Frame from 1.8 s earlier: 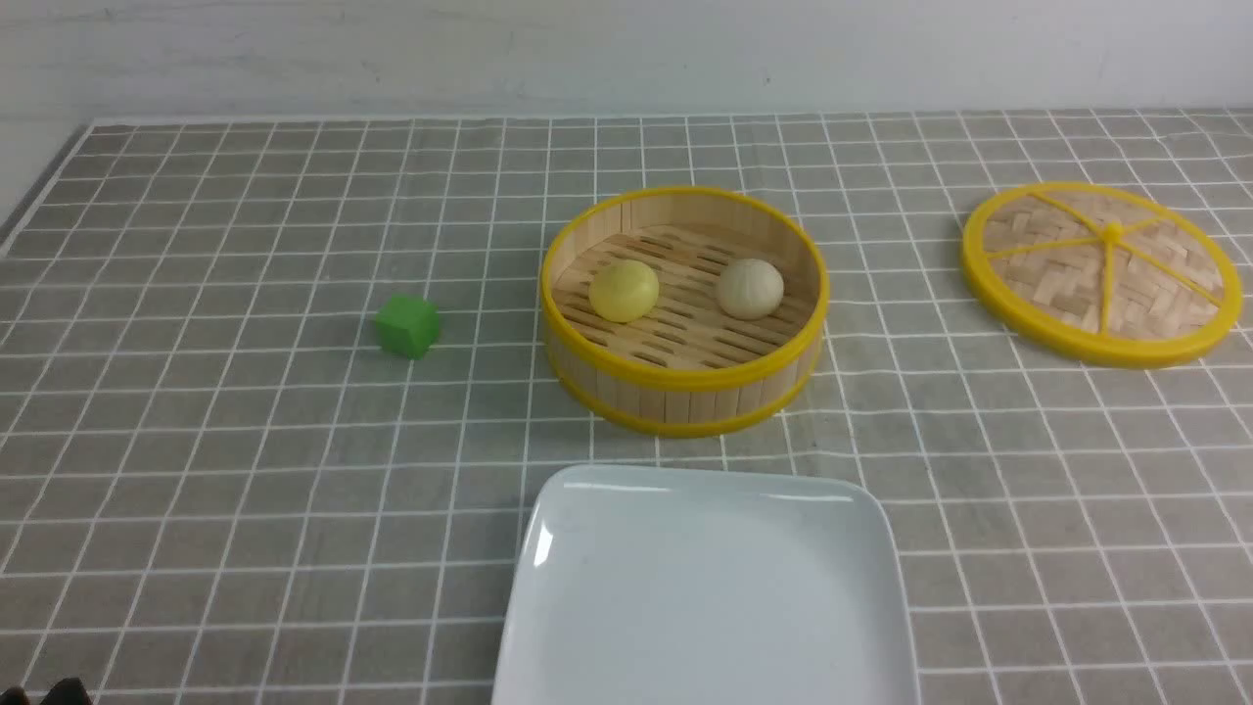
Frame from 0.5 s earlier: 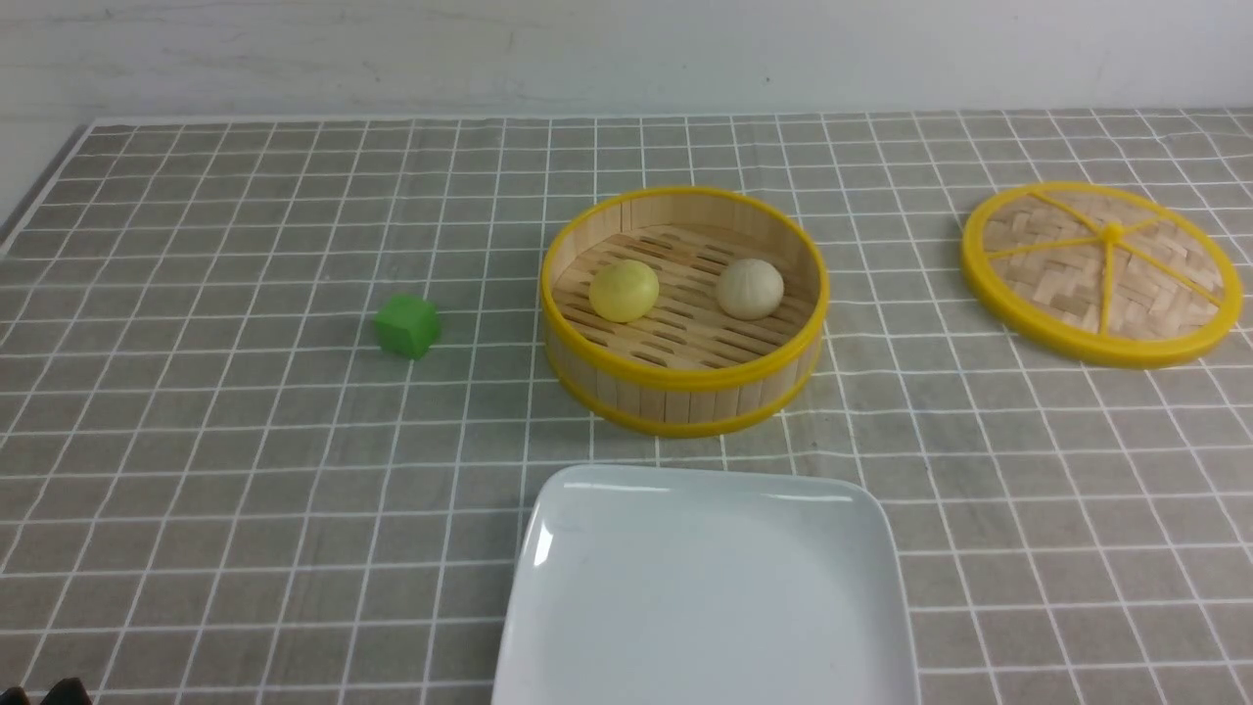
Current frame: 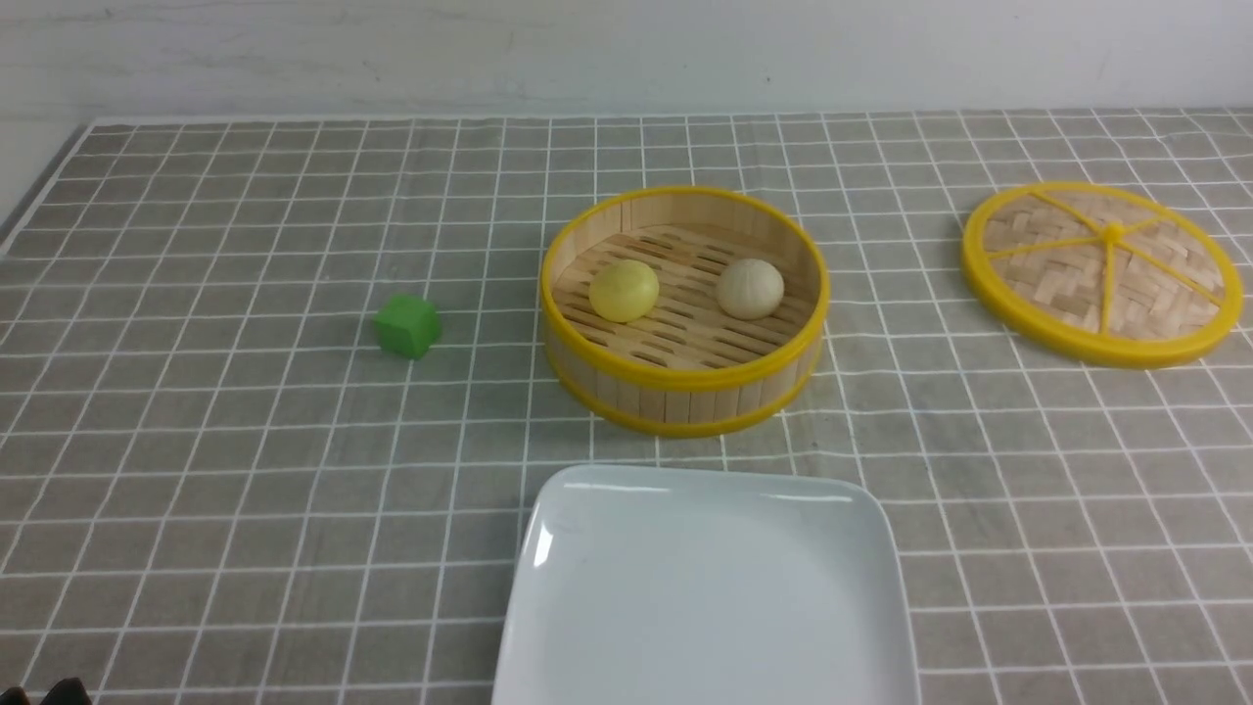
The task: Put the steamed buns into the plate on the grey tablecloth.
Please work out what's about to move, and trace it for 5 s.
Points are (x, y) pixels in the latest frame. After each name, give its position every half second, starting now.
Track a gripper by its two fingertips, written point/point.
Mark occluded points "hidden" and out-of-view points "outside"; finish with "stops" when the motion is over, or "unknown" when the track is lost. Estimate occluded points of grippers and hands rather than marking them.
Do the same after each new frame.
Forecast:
white steamed bun: (750, 288) (750, 288) (750, 288) (750, 288) (751, 288) (758, 314) (777, 446) (797, 578) (796, 646) (787, 662) (787, 662)
robot's left gripper: outside/(69, 703) outside/(69, 703) outside/(69, 703) outside/(46, 703) (93, 680)/(99, 647) (94, 675)/(96, 641) (25, 620)/(36, 597) (127, 626)/(161, 606) (284, 426)/(333, 402) (537, 239)/(584, 232) (590, 242)/(651, 250)
robot's right gripper: outside outside (1052, 572)/(1055, 571) (864, 353)/(887, 344) (722, 276)/(777, 254) (733, 281)/(763, 269) (780, 68)/(786, 67) (794, 553)/(803, 547) (772, 624)/(842, 574) (1099, 511)/(1099, 511) (1152, 558)/(1153, 558)

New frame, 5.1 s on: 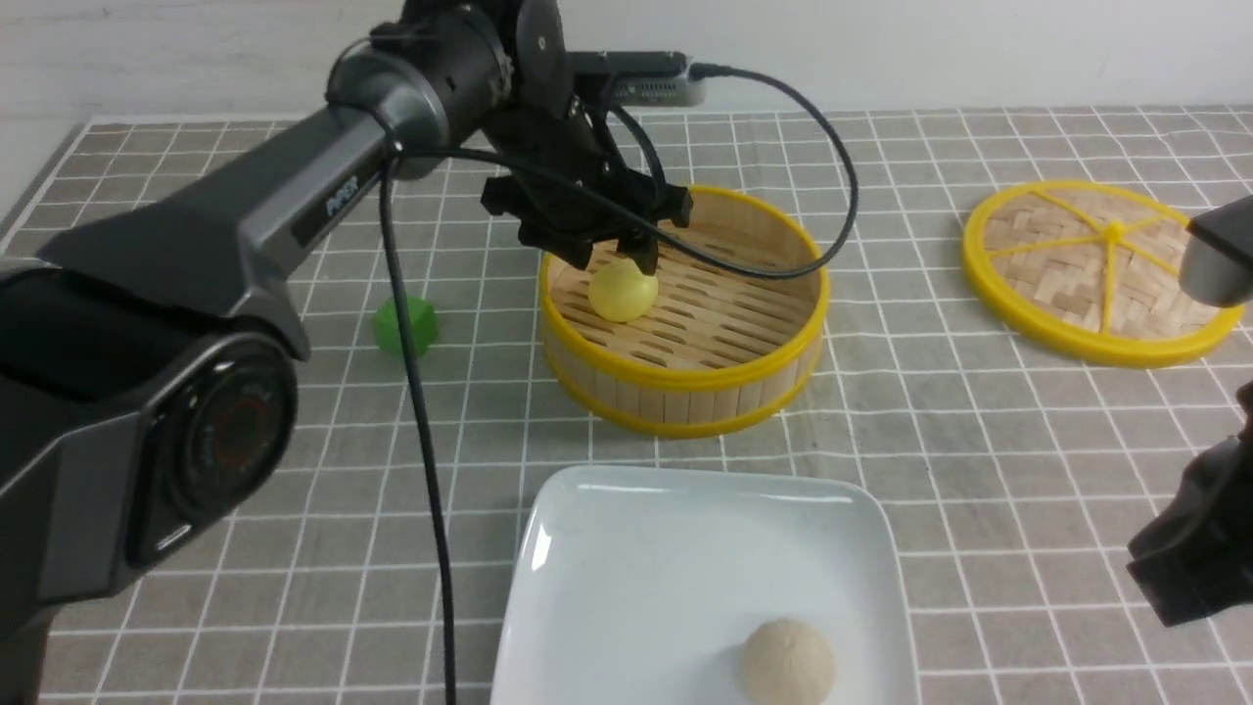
yellow steamed bun: (623, 290) (593, 208) (548, 275) (528, 479) (580, 557) (631, 635) (652, 666) stops
robot's left gripper: (595, 256)/(655, 262) (634, 271)/(640, 271) (496, 76)/(500, 77) (586, 544)/(592, 545) (619, 598)/(684, 609) (619, 496)/(678, 510) (608, 439)/(608, 439) (607, 429)/(607, 429) (548, 365)/(548, 366) (331, 328)/(332, 329) (84, 568)/(86, 569)
robot's right gripper: (1152, 558)/(1153, 558) (1157, 552)/(1158, 551) (1166, 539)/(1169, 538) (1229, 545)/(1233, 543) outside outside outside outside outside outside outside

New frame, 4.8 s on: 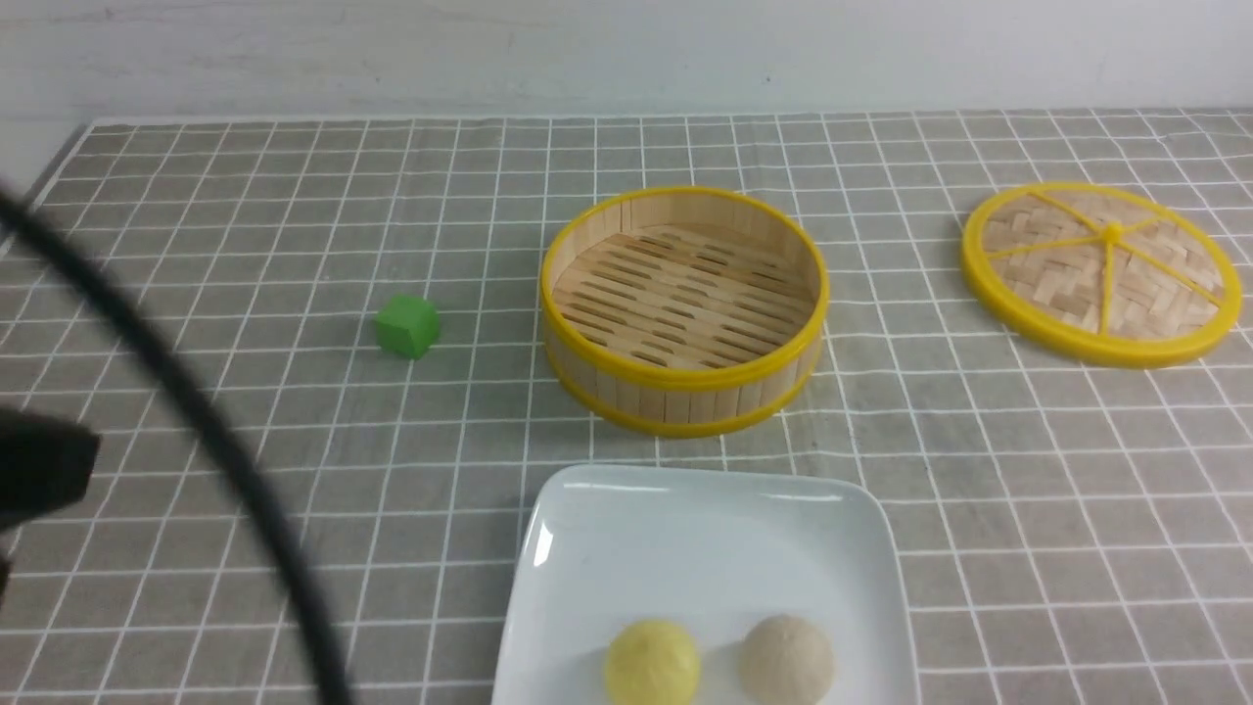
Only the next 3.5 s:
robot's left gripper: (70, 436)/(72, 437) (237, 590)/(240, 591) (278, 651)/(282, 653) (68, 638)/(77, 638) outside stops

